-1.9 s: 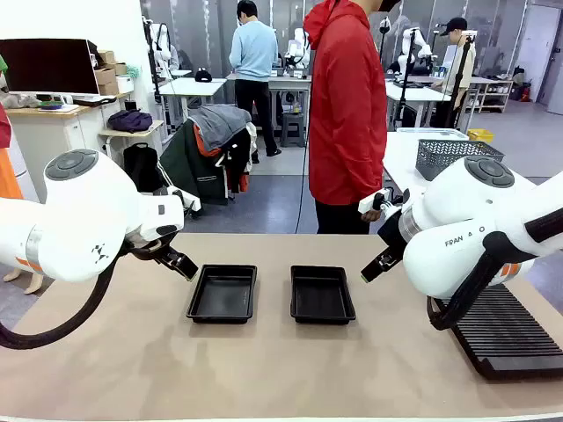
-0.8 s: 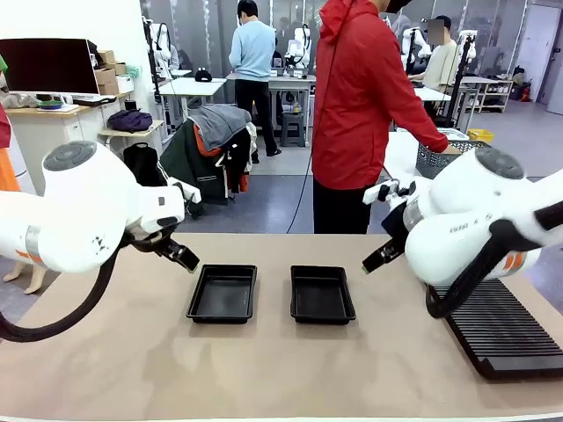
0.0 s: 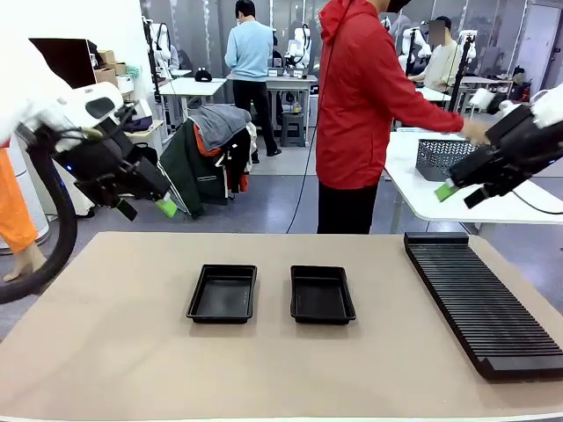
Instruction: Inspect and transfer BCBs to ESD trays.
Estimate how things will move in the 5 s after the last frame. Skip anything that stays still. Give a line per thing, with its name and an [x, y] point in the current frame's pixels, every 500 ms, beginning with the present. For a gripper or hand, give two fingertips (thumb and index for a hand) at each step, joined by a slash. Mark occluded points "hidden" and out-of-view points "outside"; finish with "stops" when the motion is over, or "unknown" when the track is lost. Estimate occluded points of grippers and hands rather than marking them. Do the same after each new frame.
green circuit board: [475, 148] [455, 96] [445, 100] [446, 103] [444, 104] [447, 107] [447, 107] [447, 106] [446, 106] [444, 108] [443, 111]
hand on the left: [481, 141]/[488, 143] [464, 87]/[468, 89] [451, 91]/[455, 95] [437, 105]/[441, 111] [428, 114]/[432, 119] [439, 106]/[443, 111] [443, 105]/[447, 109] [448, 103]/[451, 108] [450, 102]/[454, 107] [448, 104]/[452, 110] [444, 113]/[451, 118]
hand on the right: outside outside [436, 90]/[448, 85] [436, 102]/[457, 87] [435, 105]/[457, 88] [438, 102]/[454, 97] outside outside outside outside outside
robot's left gripper: [172, 214]/[136, 217] [145, 184]/[107, 194] [121, 167]/[82, 184] [117, 161]/[76, 179] [114, 146]/[72, 164] [107, 132]/[61, 149] [102, 133]/[53, 148] stops
robot's right gripper: [464, 205]/[437, 197] [516, 203]/[491, 183] [539, 198]/[516, 171] [554, 186]/[530, 157] outside/[551, 136] outside/[558, 128] outside stops

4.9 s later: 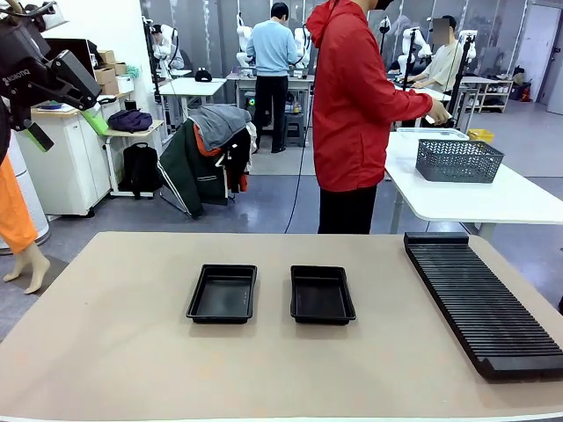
green circuit board: [442, 113] [450, 104] [450, 102] [449, 101] [437, 92] [397, 130] [463, 187] [486, 224] [482, 246] [477, 269] [475, 278]
hand on the left: [443, 114]/[450, 119] [447, 106]/[452, 114] [448, 105]/[450, 112] [448, 105]/[447, 112] [439, 95]/[442, 100] [392, 117]/[392, 134] [318, 186]/[316, 194] [286, 215]/[284, 220] [283, 217]/[280, 222] [279, 220]/[277, 225] [283, 224]/[279, 229]
hand on the right: outside outside outside outside [428, 82]/[435, 81] [394, 120]/[401, 124] [461, 173]/[470, 178] [481, 197]/[492, 202] [470, 202]/[482, 205] [459, 207]/[472, 209] [427, 200]/[437, 203]

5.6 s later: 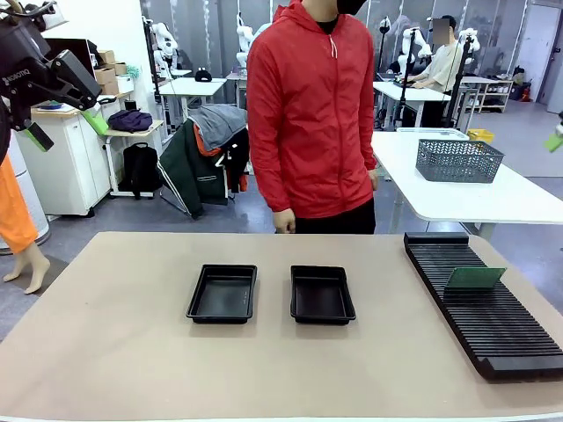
green circuit board: hidden hidden hidden hidden hidden [464, 151] [456, 122] [449, 105] stops
hand on the left: [292, 231]/[287, 236] [364, 193]/[365, 195] [435, 154]/[444, 154] [457, 150]/[467, 149] [460, 154]/[470, 153] [470, 145]/[480, 142] [462, 116]/[470, 115] [456, 99]/[463, 99] [447, 104]/[450, 108] [439, 107]/[442, 113] [442, 107]/[446, 112]
hand on the right: [373, 185]/[375, 190] outside outside outside outside outside outside [438, 94]/[447, 91] [444, 100]/[459, 93] [441, 103]/[460, 93] [439, 102]/[454, 94]
robot's right gripper: outside/[546, 149] [549, 188]/[538, 198] [514, 211]/[521, 235] [494, 233]/[508, 260] [475, 247]/[488, 274] [474, 253]/[486, 279] [472, 253]/[484, 279] [472, 253]/[484, 279] [473, 260]/[484, 281] [474, 264]/[482, 280] [474, 269]/[480, 279]

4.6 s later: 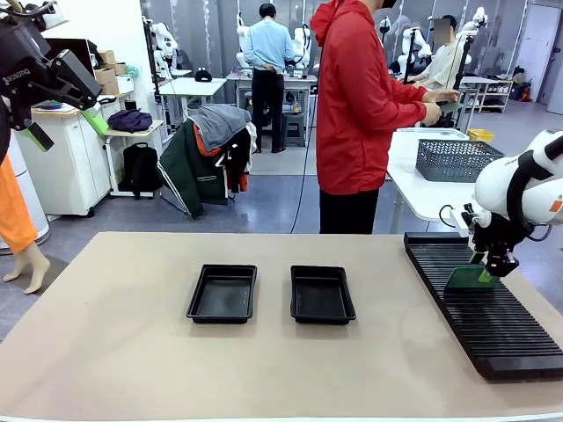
green circuit board: [475, 278] [474, 277] [473, 276] [474, 275] [490, 255] [521, 217] [547, 189] [551, 185] [551, 185] [537, 188] [490, 194]
hand on the left: [437, 108]/[441, 113] [443, 107]/[447, 112] [449, 105]/[453, 110] [452, 104]/[455, 109] [451, 104]/[454, 109] [450, 105]/[454, 111] [449, 108]/[454, 114] [447, 110]/[450, 117] [449, 111]/[448, 118] [449, 112]/[447, 118] [447, 108]/[445, 114]
hand on the right: [440, 103]/[459, 93] [438, 102]/[452, 95] [437, 100]/[446, 96] outside outside outside outside [423, 101]/[431, 101] [413, 106]/[421, 108] stops
robot's right gripper: [474, 265]/[481, 280] [475, 269]/[479, 279] [476, 273]/[478, 277] [477, 276]/[478, 277] [485, 260]/[486, 260] [533, 212]/[534, 212] outside [561, 185]/[561, 186] [561, 185]/[561, 186] [555, 186]/[556, 187] [489, 192]/[489, 193]

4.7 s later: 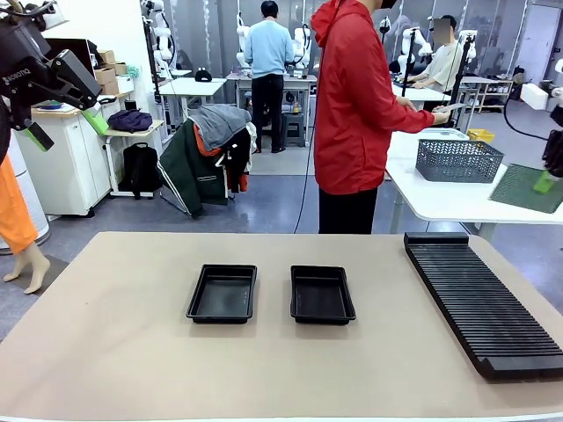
green circuit board: [529, 189] [464, 197] [399, 205] [342, 221] [286, 240] [245, 256] [230, 269] [225, 279] [221, 287] [220, 289] [219, 291]
green circuit board: [449, 108] [442, 108] [435, 107] hidden hidden hidden hidden hidden hidden hidden hidden
hand on the left: [449, 112]/[447, 118] [445, 105]/[444, 112] [440, 99]/[442, 107] outside outside outside [369, 181]/[365, 187] [371, 182]/[367, 187] [373, 184]/[369, 188] outside outside
hand on the right: [409, 107]/[417, 111] [413, 104]/[421, 105] [417, 101]/[425, 100] outside outside outside outside outside outside outside outside
robot's right gripper: [534, 190]/[534, 190] [460, 193]/[460, 193] [397, 205]/[396, 205] [331, 221]/[330, 221] [272, 241]/[271, 241] [243, 253]/[243, 252] [230, 267]/[230, 267] [225, 277]/[224, 277] [223, 284]/[222, 283] stops

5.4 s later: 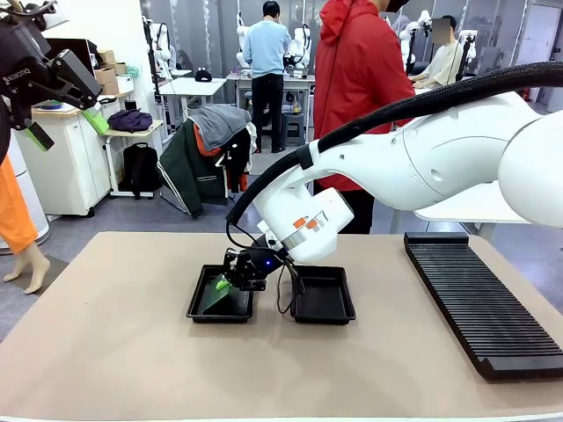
green circuit board: [218, 293] [220, 293] [229, 297] stops
robot's left gripper: [102, 131]/[52, 146] [102, 131]/[52, 146] [102, 131]/[52, 146] [102, 131]/[52, 146] [102, 131]/[52, 146] [102, 131]/[52, 146] [102, 131]/[52, 146] [102, 131]/[52, 146] [102, 131]/[52, 146] [129, 153]/[83, 165] [169, 180]/[127, 189]
robot's right gripper: [220, 287]/[219, 286] [228, 292]/[214, 279] [244, 286]/[216, 268] [275, 263]/[237, 252] [286, 248]/[246, 242] [287, 248]/[247, 241] [287, 248]/[246, 241] [287, 248]/[246, 241] [287, 248]/[246, 241] [286, 244]/[246, 235] [291, 254]/[252, 242]

